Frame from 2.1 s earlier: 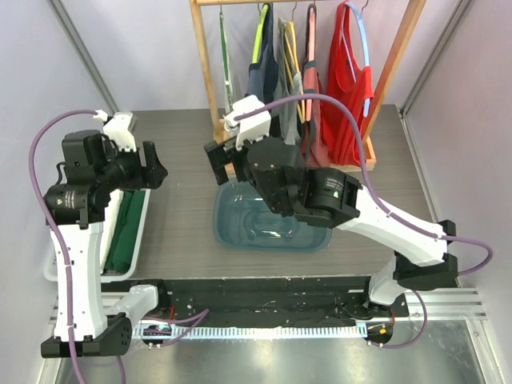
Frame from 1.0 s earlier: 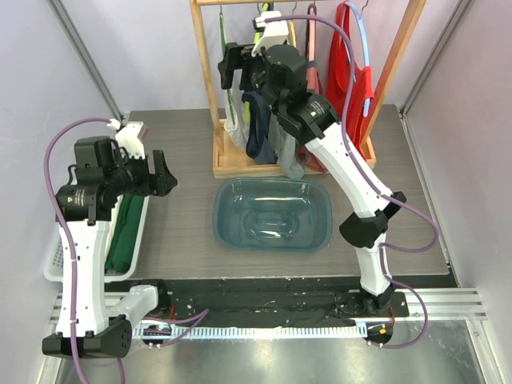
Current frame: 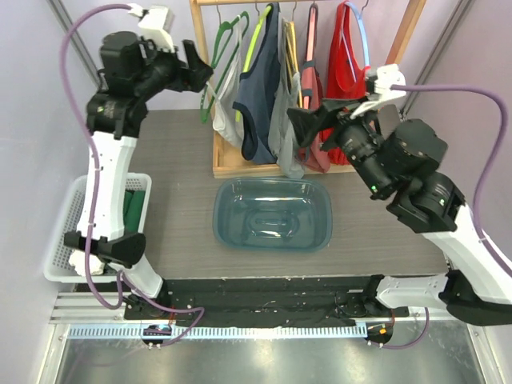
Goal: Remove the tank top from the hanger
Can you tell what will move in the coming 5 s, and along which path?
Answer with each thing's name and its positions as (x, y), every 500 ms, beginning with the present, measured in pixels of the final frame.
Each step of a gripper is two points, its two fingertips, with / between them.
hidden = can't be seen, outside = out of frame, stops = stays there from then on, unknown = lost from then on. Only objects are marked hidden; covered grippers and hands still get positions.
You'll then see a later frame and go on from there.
white tank top: (230, 102) (232, 102) (233, 106) (232, 105) (226, 103) (212, 122) (194, 117) (217, 133) (249, 185) (250, 194) (254, 199)
dark green hanger: (222, 58) (224, 58) (224, 57) (227, 52) (217, 52) (194, 77) (165, 62) (181, 80) (239, 113) (248, 134) (248, 140)
robot's left gripper: (185, 64)/(210, 69) (208, 66)/(229, 72) (220, 75)/(228, 78) (219, 76)/(219, 76) (204, 68)/(205, 68) (177, 107)/(178, 107) (144, 102)/(145, 103) (162, 118)/(163, 118) (194, 148)/(194, 149) (208, 159)/(208, 159) (205, 164)/(206, 165)
robot's right gripper: (284, 110)/(317, 101) (273, 141)/(299, 133) (280, 139)/(303, 132) (285, 139)/(297, 136) (287, 142)/(295, 140) (294, 142)/(302, 140) (300, 149)/(308, 147) (314, 152)/(321, 149) (309, 153)/(319, 149) (281, 148)/(299, 141) (286, 140)/(296, 137)

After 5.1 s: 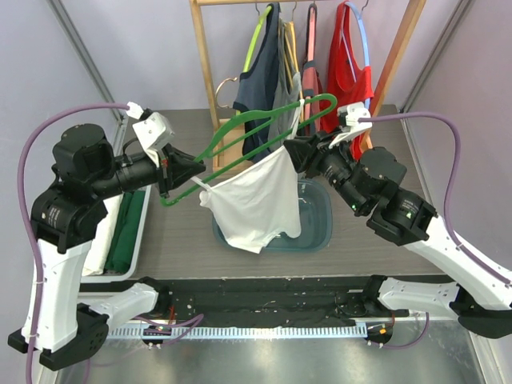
white tank top: (254, 199) (258, 197) (269, 193) (273, 193) (264, 196) (253, 201) (238, 212) (234, 223) (235, 226) (236, 226) (239, 215)
dark green hanger: (248, 140) (246, 144) (244, 148) (244, 151) (245, 149) (253, 147) (274, 148) (279, 184) (282, 201) (284, 209) (303, 190)
robot's left gripper: (205, 164)/(206, 165) (203, 167)/(204, 168) (203, 170)/(204, 171) (202, 181)/(202, 182) (196, 182)/(196, 183) (210, 143)/(210, 144) (241, 144)/(241, 145) (240, 187)/(240, 188) (241, 198)/(240, 199) (242, 201)/(242, 201) (236, 140)/(247, 177)
robot's right gripper: (287, 140)/(296, 138) (290, 137)/(291, 137) (314, 136)/(314, 136) (336, 129)/(337, 129) (339, 127)/(339, 127) (321, 142)/(334, 142) (326, 147)/(351, 139) (304, 185)/(319, 159) (298, 210)/(303, 187) (296, 204)/(297, 202) (314, 185)/(315, 184)

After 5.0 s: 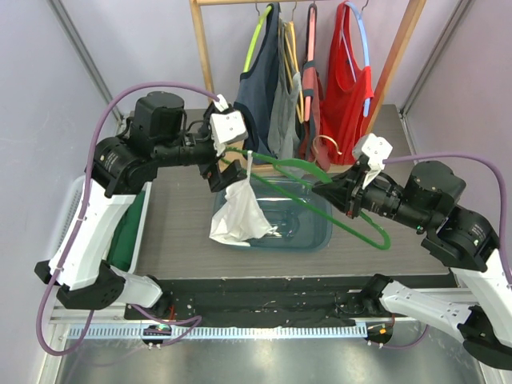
white tank top: (239, 214) (249, 209) (250, 208) (250, 207) (250, 207) (250, 208) (251, 208) (250, 208) (249, 207) (243, 201) (245, 190)
dark green hanger: (304, 190) (313, 184) (315, 183) (312, 181) (311, 182) (309, 182) (308, 182) (308, 181) (310, 181) (309, 185) (347, 188)
robot's left gripper: (236, 140)/(247, 176) (237, 144)/(254, 175) (251, 142)/(263, 159) (259, 145)/(265, 153) (239, 146)/(249, 158) (239, 145)/(255, 159) (248, 147)/(262, 156) (251, 148)/(254, 150) (257, 152)/(260, 154) (246, 143)/(246, 143) (238, 123)/(239, 123)
robot's right gripper: (314, 185)/(315, 184) (316, 178)/(317, 176) (317, 178)/(318, 176) (312, 176)/(314, 175) (311, 175)/(312, 174) (308, 175)/(309, 174) (307, 175)/(308, 174) (307, 175)/(308, 174) (310, 175)/(311, 174) (312, 177)/(314, 176) (336, 195)/(338, 194)

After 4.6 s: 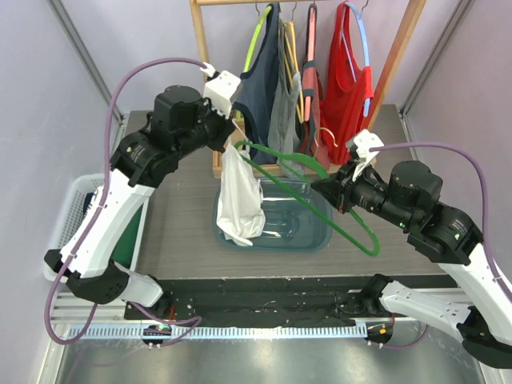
white tank top: (239, 197) (248, 187) (254, 194) (260, 204) (266, 214) stops
dark green hanger: (309, 189) (363, 187) (347, 197) (318, 209) (290, 220) (288, 217) (279, 205) (234, 164) (191, 109) (187, 86) (204, 73)
robot's left gripper: (235, 127)/(235, 127) (260, 115)/(260, 115) (263, 136)/(284, 163) (223, 139)/(240, 177) (230, 183)/(232, 221) (236, 211)/(236, 213) (232, 205)/(232, 206) (176, 202)/(177, 204) (144, 148)/(145, 149) (168, 122)/(169, 123) (187, 98)/(188, 99)
robot's right gripper: (314, 183)/(315, 181) (371, 189)/(372, 187) (397, 182)/(399, 181) (331, 191)/(332, 189) (298, 216)/(299, 214) (298, 214)/(298, 212) (298, 211)/(306, 191) (337, 173)/(360, 153) (326, 150)/(351, 138) (344, 151)/(369, 140) (345, 153)/(370, 143)

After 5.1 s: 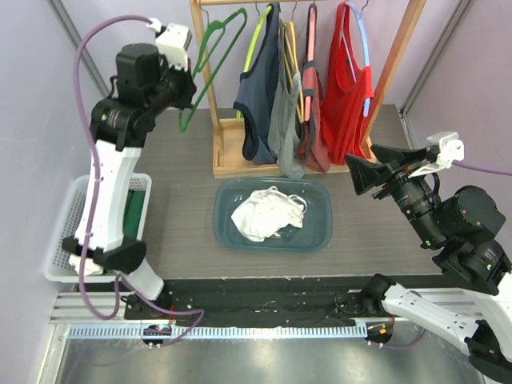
dark green hanger: (210, 62) (218, 57) (224, 55) (226, 58) (226, 59) (226, 58) (227, 57) (228, 58) (229, 59) (235, 58) (230, 62)
navy tank top: (258, 93) (258, 93) (258, 93) (258, 93) (259, 93) (260, 93) (263, 96) (265, 97) stops
lime green hanger: (252, 56) (252, 56) (252, 56) (252, 56) (252, 56) (252, 56) (262, 56) (264, 57) (267, 58) (272, 56) (271, 55)
robot's left gripper: (193, 87)/(194, 87) (207, 81)/(208, 81) (213, 82)/(214, 82) (203, 86)/(221, 88) (165, 95)/(201, 102) (164, 106)/(200, 116) (163, 106)/(199, 116) (162, 108)/(198, 118) (161, 111)/(197, 121) stops
robot's right gripper: (345, 154)/(370, 144) (345, 155)/(368, 147) (347, 157)/(369, 149) (322, 147)/(347, 139) (232, 109)/(265, 97) (225, 92)/(260, 85) (278, 87)/(309, 87) (266, 76)/(297, 75) (261, 87)/(284, 85) (276, 90)/(281, 90) (275, 86)/(279, 85)

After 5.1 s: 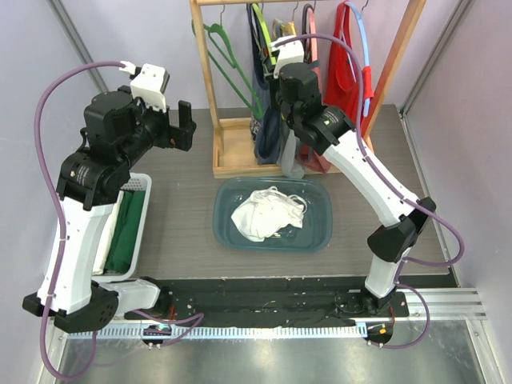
dark green hanger: (229, 62) (234, 59) (230, 59) (225, 61) (219, 62) (216, 62) (219, 62) (223, 61) (226, 61) (235, 59) (235, 59)
navy tank top: (267, 94) (271, 93) (279, 92) (278, 88) (291, 96) (297, 104) (295, 119) (292, 135) (290, 151) (273, 190) (270, 206)
lime green hanger: (270, 54) (275, 53) (288, 56) (284, 48) (326, 33) (343, 21) (327, 47) (310, 76) (292, 104) (265, 154) (265, 182)
robot's left gripper: (159, 114)/(195, 124) (158, 115)/(194, 125) (158, 116)/(194, 126) (158, 116)/(194, 126) (159, 116)/(195, 127) (160, 116)/(196, 127) (160, 116)/(195, 127) (157, 116)/(193, 127) (160, 118)/(194, 132) (179, 128)/(203, 162) (211, 147)/(220, 182)
robot's right gripper: (275, 86)/(279, 85) (279, 78)/(283, 77) (302, 102)/(307, 101) (311, 102)/(315, 100) (367, 101)/(371, 97) (393, 98)/(397, 93) (414, 107)/(418, 102) (373, 95)/(378, 91) (346, 144)/(349, 141) (311, 181)/(314, 177) (314, 205)/(316, 201)

